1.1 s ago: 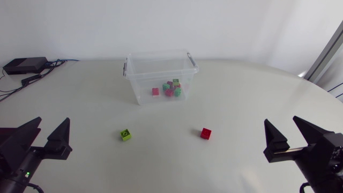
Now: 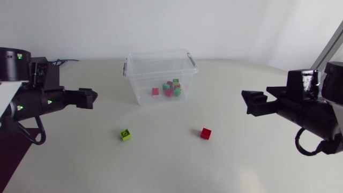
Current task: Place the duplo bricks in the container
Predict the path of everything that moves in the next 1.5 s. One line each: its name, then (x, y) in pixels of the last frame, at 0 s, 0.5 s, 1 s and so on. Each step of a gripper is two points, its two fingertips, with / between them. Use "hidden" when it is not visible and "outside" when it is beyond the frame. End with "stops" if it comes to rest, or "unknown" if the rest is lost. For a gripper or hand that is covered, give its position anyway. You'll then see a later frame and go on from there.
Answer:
robot's left gripper: (76, 97)/(101, 99) (109, 119)/(121, 133) (125, 136)/(128, 151) (131, 118)/(132, 126)
robot's right gripper: (238, 96)/(263, 93) (213, 124)/(231, 119) (203, 139)/(214, 126) (203, 141)/(207, 135)

